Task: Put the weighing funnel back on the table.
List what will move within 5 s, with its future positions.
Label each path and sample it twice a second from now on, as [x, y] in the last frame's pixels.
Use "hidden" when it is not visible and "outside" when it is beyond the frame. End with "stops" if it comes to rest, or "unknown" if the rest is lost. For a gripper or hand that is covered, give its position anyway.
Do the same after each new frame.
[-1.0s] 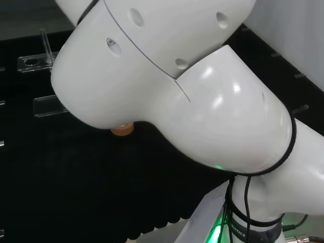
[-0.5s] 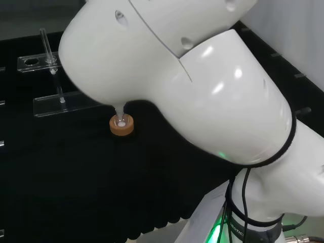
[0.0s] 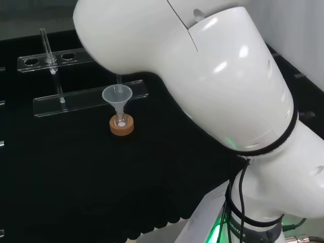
robot's hand: [170, 30] [176, 34] [186, 41] [189, 57] [188, 64] [190, 71] [190, 76] [190, 81] [189, 83] [189, 83] [186, 84]

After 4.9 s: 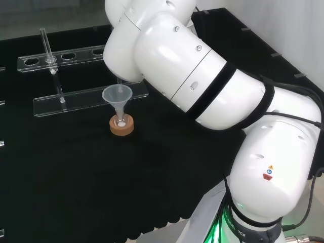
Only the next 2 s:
robot's hand: [187, 84] [185, 84] [183, 81] [181, 73] [181, 60]

